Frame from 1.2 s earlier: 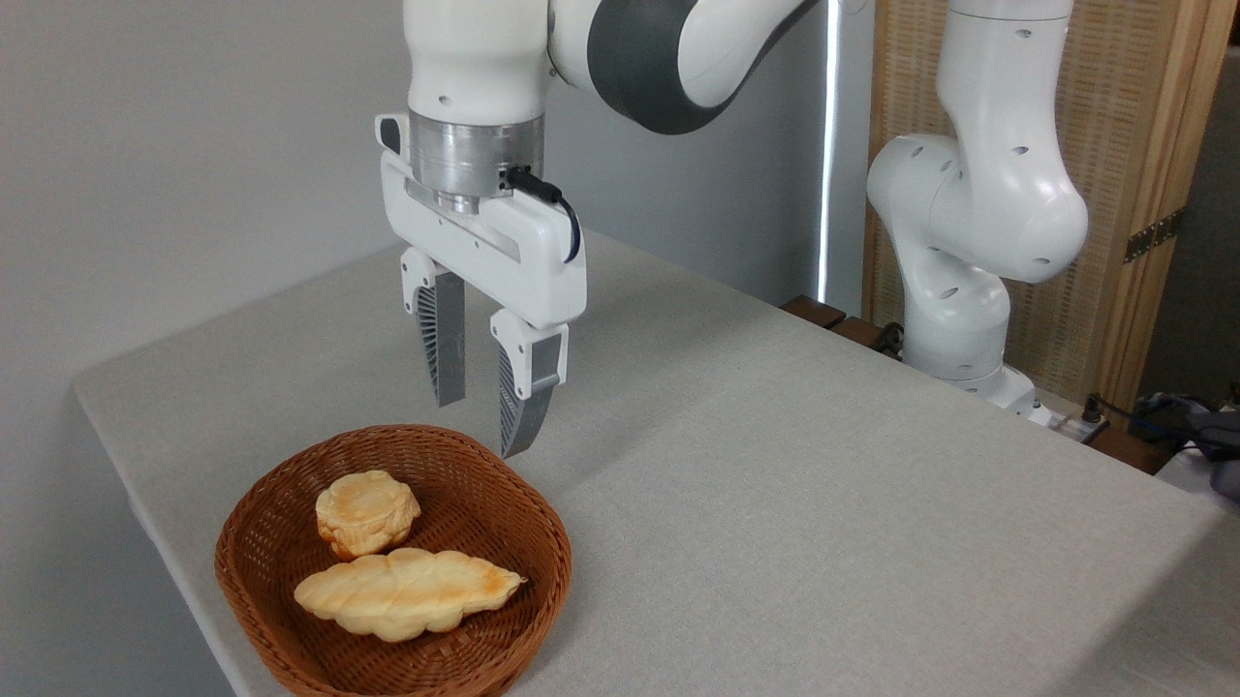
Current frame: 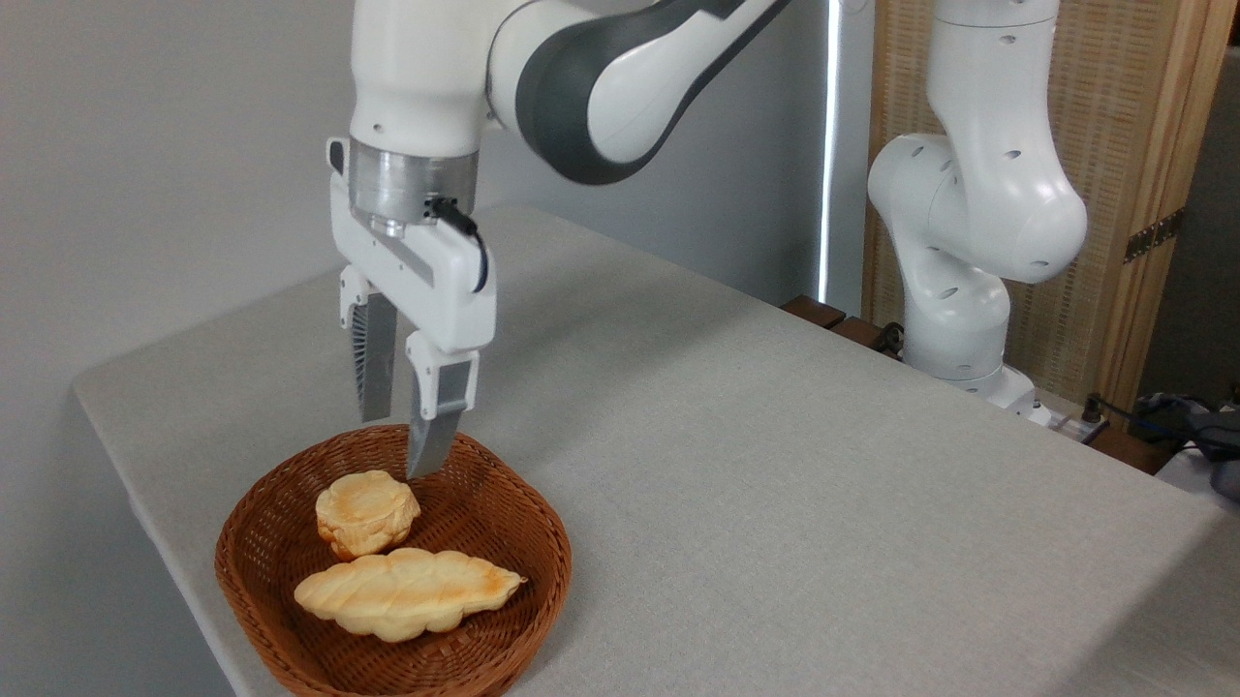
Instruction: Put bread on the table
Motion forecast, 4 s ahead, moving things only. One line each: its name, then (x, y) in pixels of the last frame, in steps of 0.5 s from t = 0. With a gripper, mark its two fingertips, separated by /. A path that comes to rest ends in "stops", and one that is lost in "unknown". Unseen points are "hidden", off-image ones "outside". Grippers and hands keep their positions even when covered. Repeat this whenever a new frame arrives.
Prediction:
round bread roll: (366, 513) (366, 513) (366, 513) (366, 514) (365, 515) (369, 487) (410, 421) (505, 387) (525, 393)
robot gripper: (374, 418)/(420, 476) (362, 452)/(402, 506) (353, 480)/(387, 531) (356, 487)/(386, 534) (358, 493)/(383, 533) (365, 463)/(386, 496) (403, 396)/(427, 428) (494, 365)/(520, 393) (515, 376)/(539, 403)

